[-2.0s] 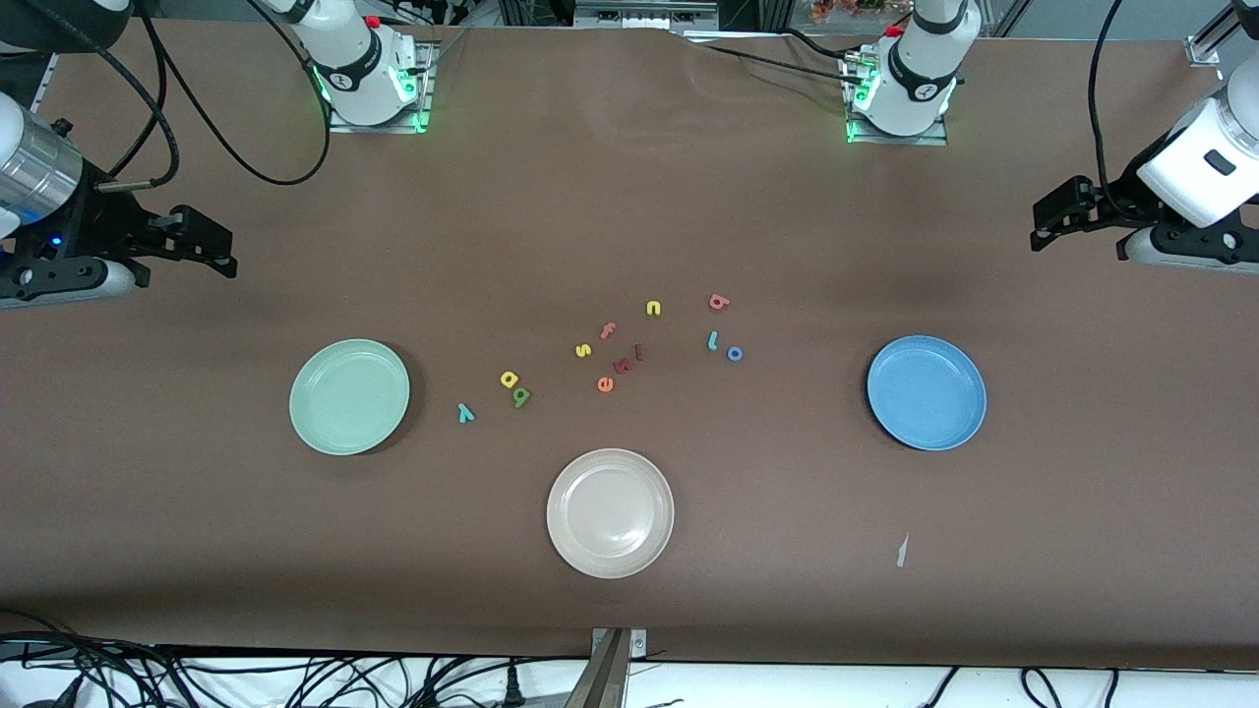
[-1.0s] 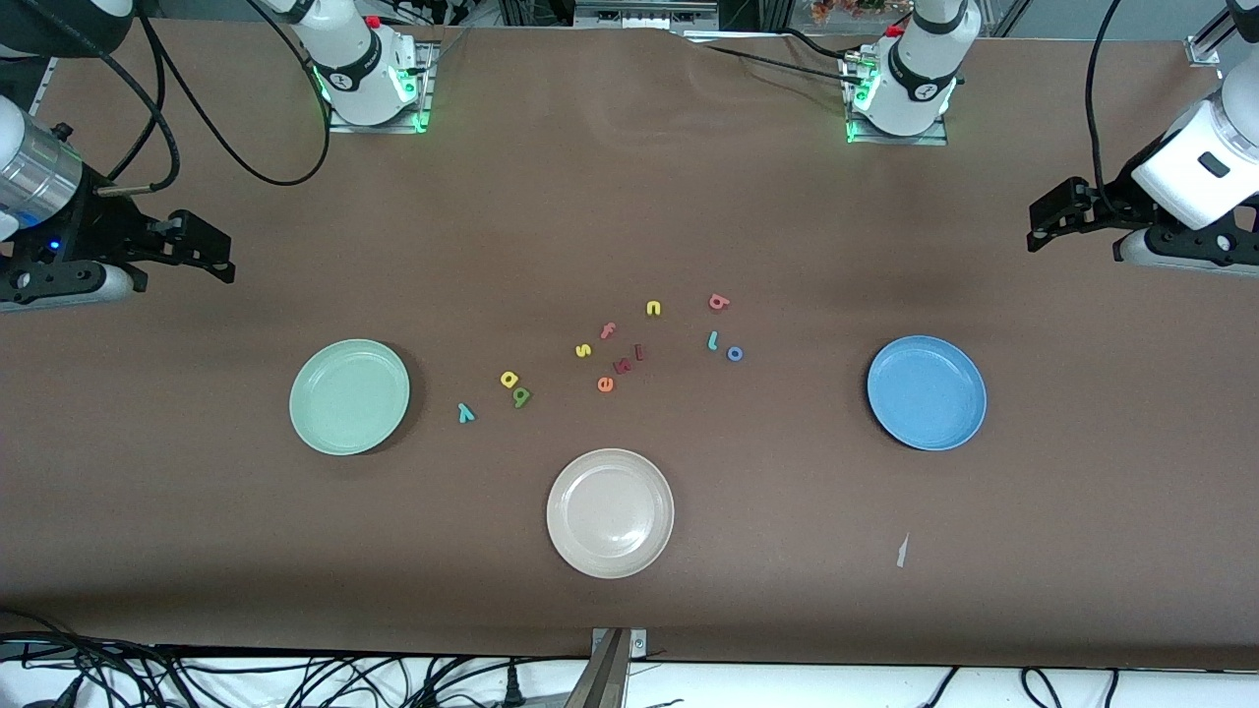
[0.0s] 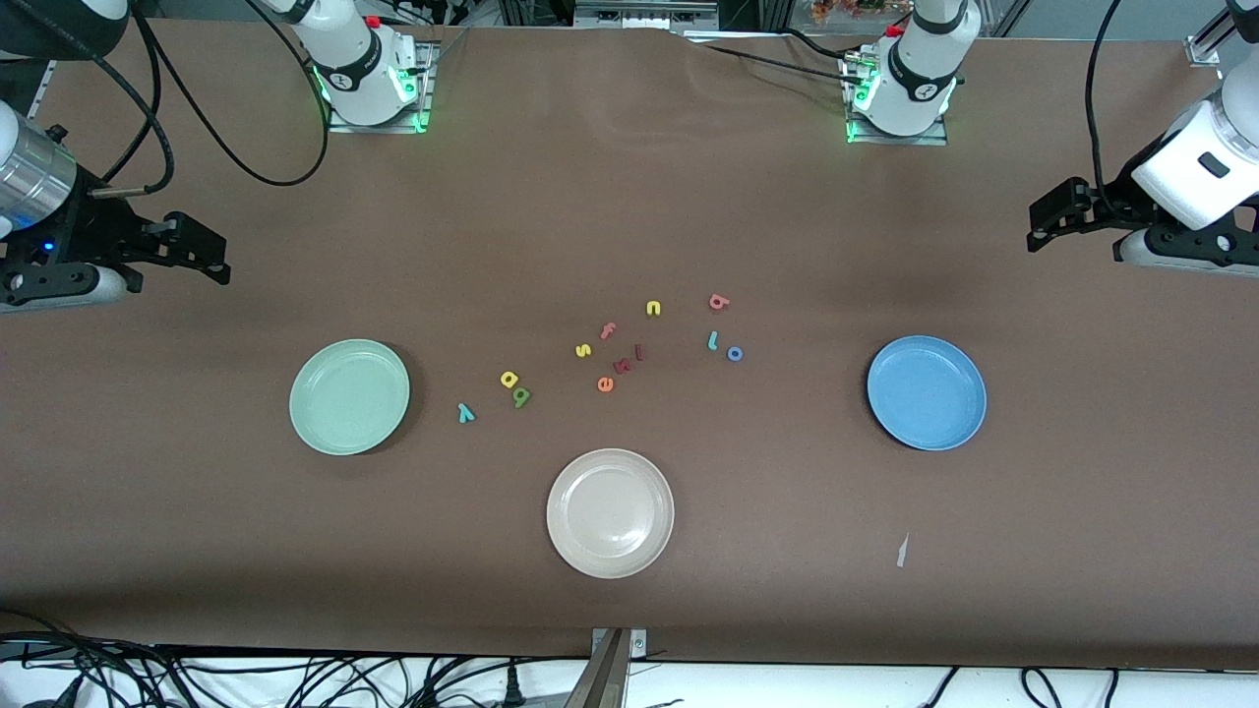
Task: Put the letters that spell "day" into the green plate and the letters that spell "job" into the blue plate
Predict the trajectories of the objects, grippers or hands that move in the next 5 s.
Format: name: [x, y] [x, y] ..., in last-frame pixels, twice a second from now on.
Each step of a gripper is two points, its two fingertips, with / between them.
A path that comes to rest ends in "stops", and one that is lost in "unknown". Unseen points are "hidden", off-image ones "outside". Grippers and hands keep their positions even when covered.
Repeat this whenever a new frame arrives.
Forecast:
robot's right gripper: [144, 285]/[224, 277] [144, 285]/[223, 277] [145, 286]/[224, 278] [149, 286]/[228, 278] [153, 286]/[232, 278] [153, 284]/[232, 276] [152, 283]/[231, 276] [153, 283]/[232, 275] [175, 292]/[251, 284] [275, 369]/[340, 358] [393, 400]/[451, 386]

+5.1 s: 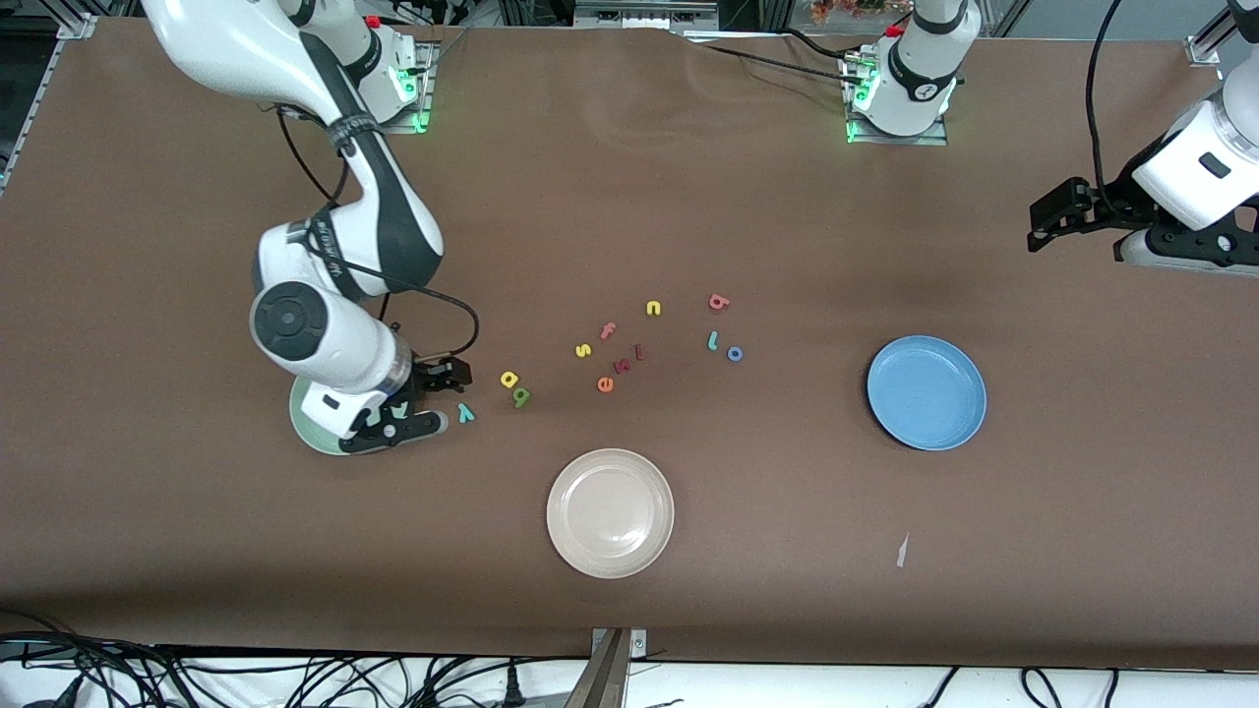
robot's left gripper: [1031, 244]/[1110, 253] [1031, 244]/[1110, 253] [1031, 244]/[1111, 253] [1031, 244]/[1111, 253] [1023, 238]/[1101, 248] [1021, 238]/[1100, 248] [1016, 237]/[1095, 247] [992, 233]/[1070, 247] [890, 270]/[959, 291] [756, 303]/[818, 314] [683, 316]/[723, 323]
robot's right gripper: [398, 401]/[456, 387] [412, 401]/[464, 388] [436, 396]/[486, 382] [441, 406]/[488, 390] [447, 409]/[483, 395] [446, 413]/[479, 402] [452, 413]/[475, 405] [460, 411]/[467, 409] [426, 418]/[433, 415] [319, 392]/[329, 388] [336, 391]/[372, 377]

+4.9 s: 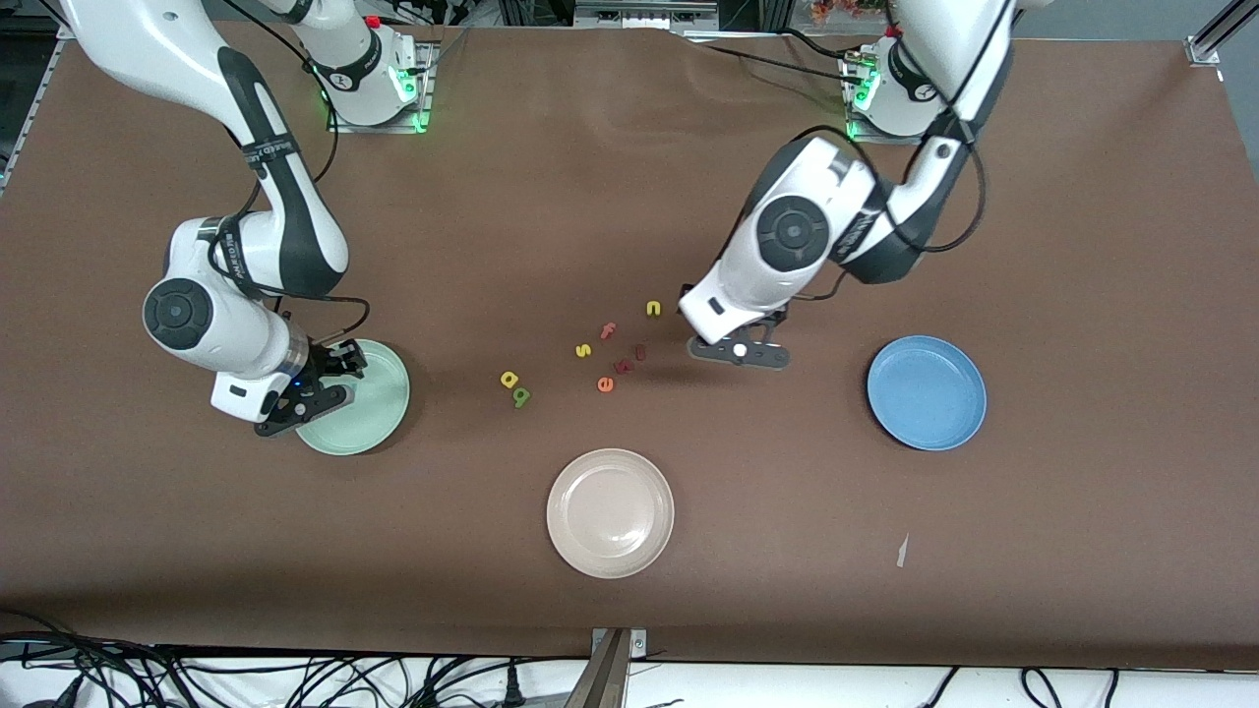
robot's left gripper: [693, 314]/[743, 321] [677, 321]/[700, 325] [693, 322]/[715, 327] [705, 325]/[725, 330] [703, 331]/[721, 335] [714, 335]/[720, 336] [818, 333]/[825, 334] [910, 345]/[916, 347] [908, 354]/[914, 356] [908, 356]/[920, 359] [894, 356]/[940, 371]
robot's right gripper: [324, 389]/[359, 374] [420, 386]/[456, 377] [484, 380]/[521, 375] [494, 374]/[533, 367] [492, 377]/[531, 368] [490, 378]/[531, 364] [493, 378]/[529, 365] [496, 379]/[525, 367] [494, 383]/[517, 372] stops

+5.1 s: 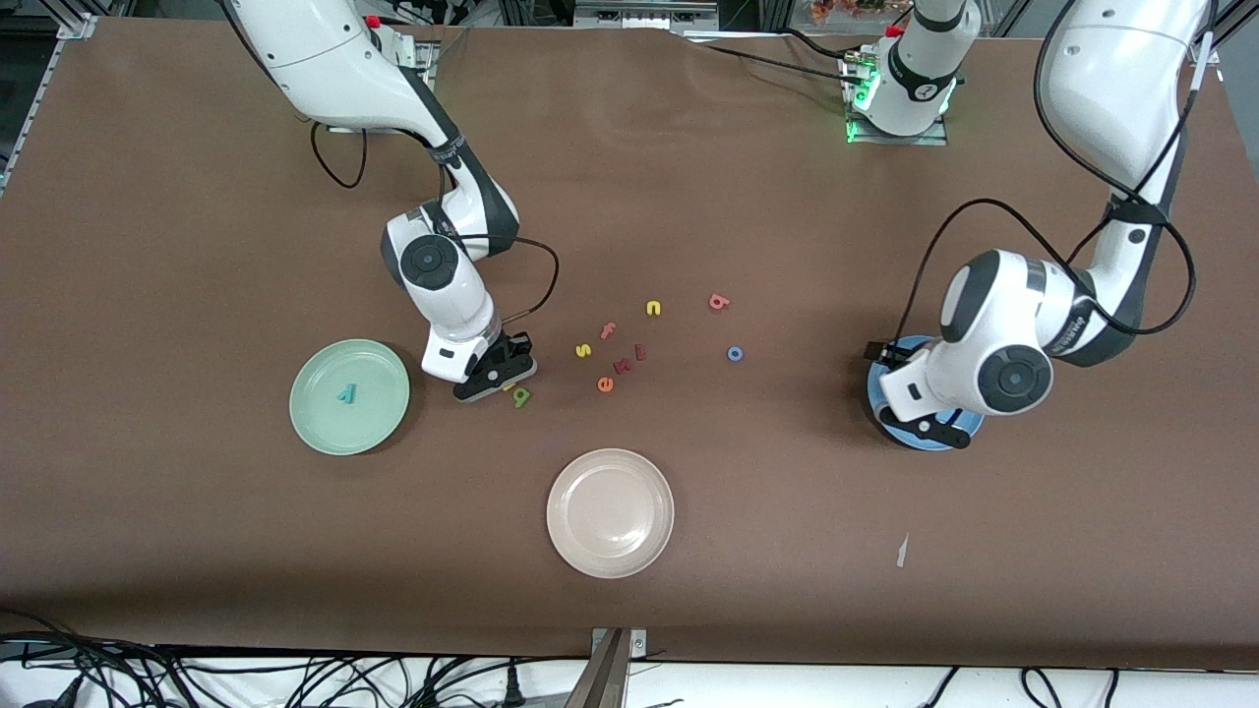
yellow letter a: [508, 385] [499, 391] hidden hidden hidden [366, 397] stops
robot's left gripper: [880, 355]/[933, 372] [799, 345]/[855, 357] [747, 366]/[802, 376] [701, 363]/[754, 370] [715, 353]/[765, 361] [718, 348]/[755, 353] [726, 349]/[740, 351] [758, 348]/[773, 351] [874, 358]/[891, 363] [922, 371]/[940, 377] [908, 372]/[963, 388]
robot's right gripper: [497, 383]/[511, 377] [492, 389]/[506, 382] [379, 396]/[394, 388] [338, 388]/[374, 371] [431, 405]/[477, 394] [489, 408]/[531, 412] [499, 401]/[539, 407] [509, 401]/[541, 406] [512, 405]/[534, 408] [510, 404]/[525, 406] [458, 398]/[471, 399]

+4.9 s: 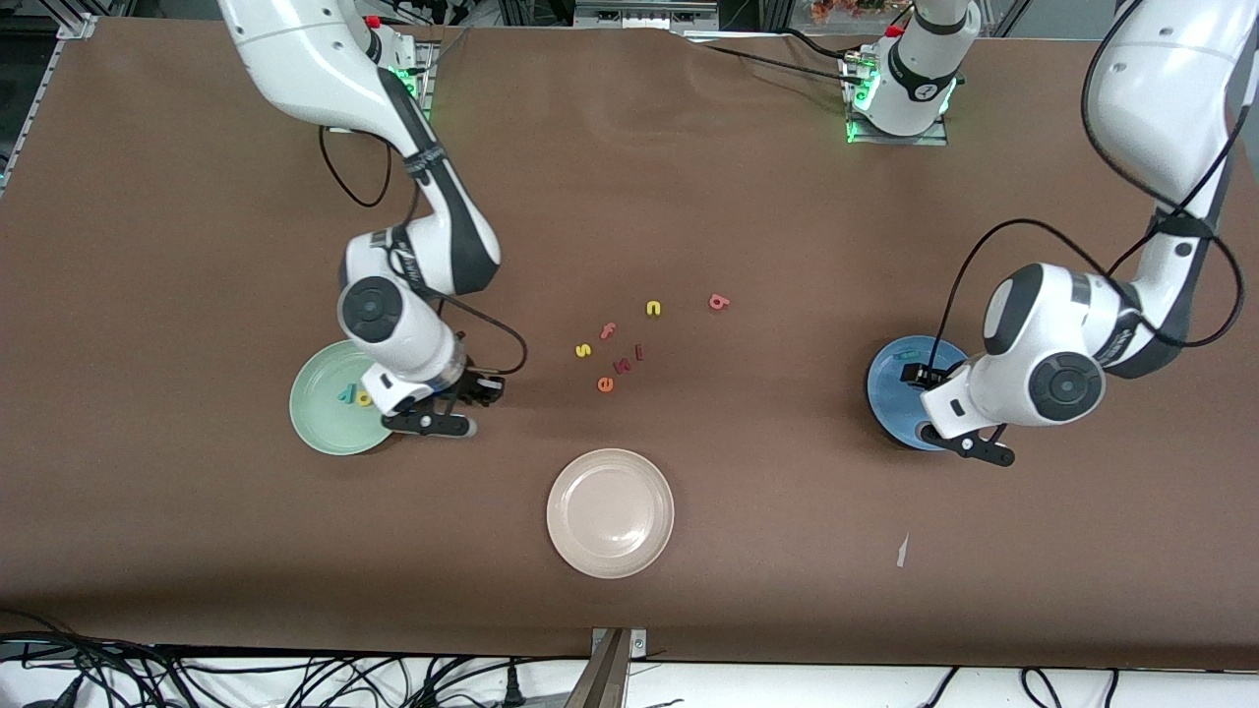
robot's left gripper: [913, 379]/[960, 393] [904, 365]/[962, 383] [877, 353]/[934, 375] [872, 356]/[930, 377] [828, 349]/[886, 360] [742, 317]/[794, 325] [689, 297]/[739, 299] [690, 301]/[736, 303] [700, 297]/[723, 297] [712, 305]/[732, 304] [779, 314]/[801, 315]
robot's right gripper: [473, 400]/[486, 401] [405, 390]/[419, 389] [332, 362]/[355, 359] [299, 352]/[358, 345] [221, 309]/[291, 300] [167, 238]/[245, 230] [183, 245]/[258, 238] [190, 251]/[265, 243] [192, 241]/[267, 230] [208, 225]/[281, 208] [211, 221]/[283, 204]

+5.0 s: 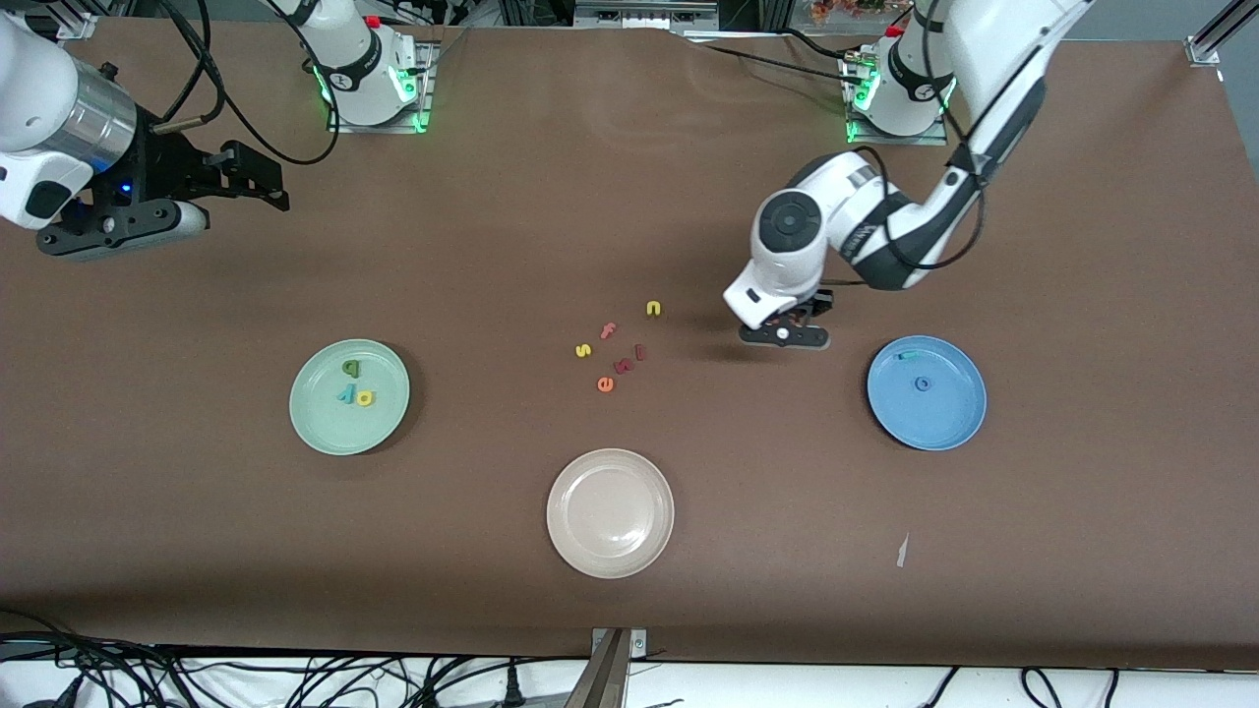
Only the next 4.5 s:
robot's left gripper: [775, 313]/[796, 315] [859, 331]/[881, 338] [887, 349]/[908, 358] [888, 364]/[908, 374] [881, 362]/[922, 383] [897, 345]/[953, 372] [969, 327]/[1043, 352] [1012, 296]/[1095, 311] [1057, 261]/[1139, 266] [1081, 237]/[1163, 239]
robot's right gripper: [211, 221]/[283, 204] [210, 220]/[283, 203] [210, 218]/[283, 200] [206, 209]/[279, 191] [206, 209]/[279, 191] [205, 209]/[278, 191] [163, 208]/[241, 194] [144, 202]/[221, 195] [115, 203]/[195, 201] [120, 198]/[201, 195]

